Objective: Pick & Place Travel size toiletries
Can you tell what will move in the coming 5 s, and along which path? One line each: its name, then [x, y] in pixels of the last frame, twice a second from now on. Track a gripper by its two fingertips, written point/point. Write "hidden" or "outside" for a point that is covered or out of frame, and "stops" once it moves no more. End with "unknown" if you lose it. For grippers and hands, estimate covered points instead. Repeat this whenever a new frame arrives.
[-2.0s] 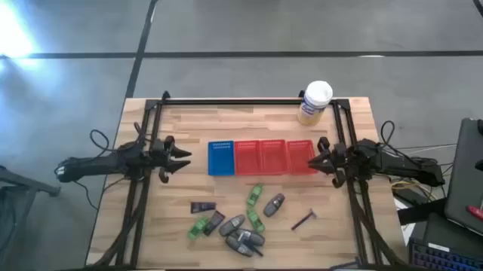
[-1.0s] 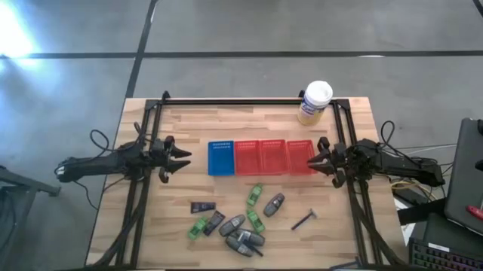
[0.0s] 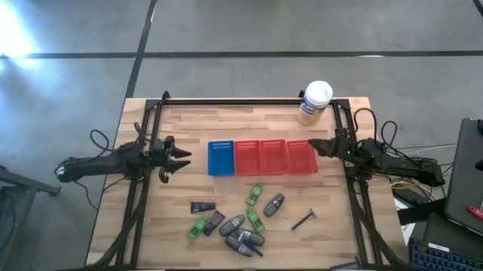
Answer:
black razor: [304, 219] [304, 219] [304, 219] [304, 219] hidden hidden hidden hidden hidden hidden [299, 160]
robot's right gripper: [311, 140]/[308, 141] [319, 130]/[313, 131] [301, 195]/[304, 190] [308, 212]/[305, 203] [303, 227]/[297, 214] [307, 227]/[302, 216] [305, 224]/[304, 223] [306, 200]/[306, 200] [304, 160]/[305, 160] [299, 158]/[303, 158] [282, 170]/[290, 163]

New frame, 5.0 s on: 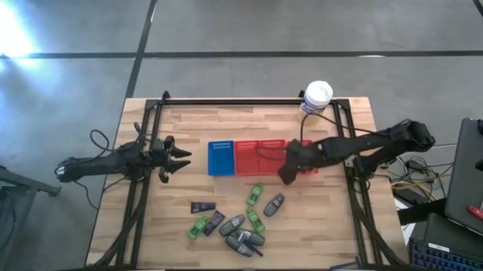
robot's left gripper: [191, 154]/[190, 162] [190, 152]/[190, 160] [189, 148]/[187, 151] [192, 148]/[192, 151] [194, 153]/[194, 156] stops
robot's right gripper: [282, 170]/[290, 163] [274, 185]/[281, 178] [280, 212]/[286, 203] [278, 236]/[285, 228] [264, 252]/[272, 243] [255, 258]/[263, 251] [254, 254]/[258, 249] [257, 251]/[257, 250] [275, 222]/[276, 222] [282, 171]/[283, 171] [302, 161]/[302, 161]

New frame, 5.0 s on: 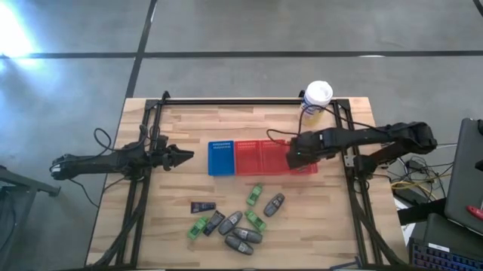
robot's left gripper: [194, 154]/[194, 156] [194, 154]/[194, 156] [194, 154]/[194, 156] [192, 147]/[192, 148] [197, 170]/[197, 178] [199, 187]/[197, 198] [204, 194]/[203, 205] [211, 201]/[210, 212] [210, 201]/[211, 211] [214, 198]/[215, 203] [228, 151]/[230, 151]
robot's right gripper: [302, 161]/[302, 161] [302, 162]/[304, 161] [288, 158]/[297, 155] [278, 154]/[289, 151] [278, 158]/[291, 154] [282, 166]/[295, 160] [281, 163]/[294, 157] [281, 166]/[293, 156] [281, 166]/[292, 156] [281, 165]/[291, 156] [283, 163]/[293, 154]

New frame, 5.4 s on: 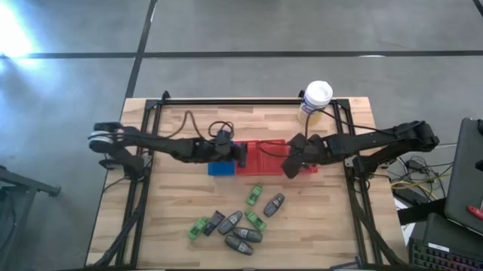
robot's left gripper: [246, 149]/[249, 149] [251, 151]/[255, 151] [248, 154]/[254, 155] [217, 188]/[221, 194] [205, 207]/[212, 214] [205, 209]/[214, 215] [212, 225]/[221, 233] [208, 223]/[216, 232] [209, 224]/[216, 231] [225, 200]/[227, 201] [252, 153]/[255, 153]
robot's right gripper: [284, 161]/[296, 151] [291, 155]/[303, 146] [293, 157]/[304, 147] [292, 157]/[304, 147] [292, 157]/[304, 147] [292, 157]/[304, 149] [292, 161]/[303, 150] [292, 161]/[303, 150] [292, 160]/[303, 149] [292, 161]/[303, 149] [293, 154]/[304, 144]

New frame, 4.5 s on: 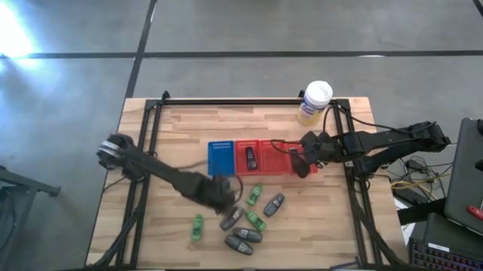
small green bottle: [197, 227] [197, 227] [197, 227] [197, 227] [197, 227] [197, 227] [198, 228] [198, 228] [198, 228] hidden [223, 155]
robot's left gripper: [225, 200]/[227, 201] [252, 153]/[255, 153] [243, 156]/[249, 156] [237, 170]/[244, 173] [201, 202]/[209, 206] [191, 216]/[204, 220] [191, 224]/[204, 229] [196, 226]/[208, 231] [205, 220]/[211, 222] [221, 171]/[227, 173] [224, 153]/[229, 154]

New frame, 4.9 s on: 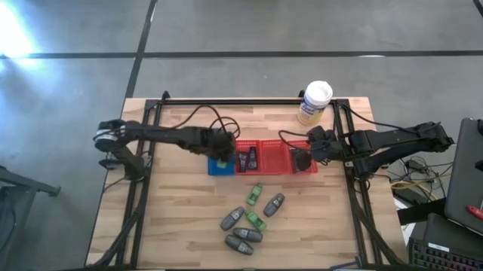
small green bottle: [255, 194] [255, 194] [255, 194] [255, 194] hidden hidden hidden hidden hidden hidden [240, 171]
robot's left gripper: [224, 152]/[230, 154] [223, 155]/[229, 156] [221, 156]/[231, 158] [232, 166]/[242, 171] [243, 176]/[253, 183] [247, 189]/[257, 196] [247, 188]/[259, 197] [246, 188]/[257, 197] [249, 189]/[258, 196] [255, 190]/[261, 195] [229, 164]/[236, 168]

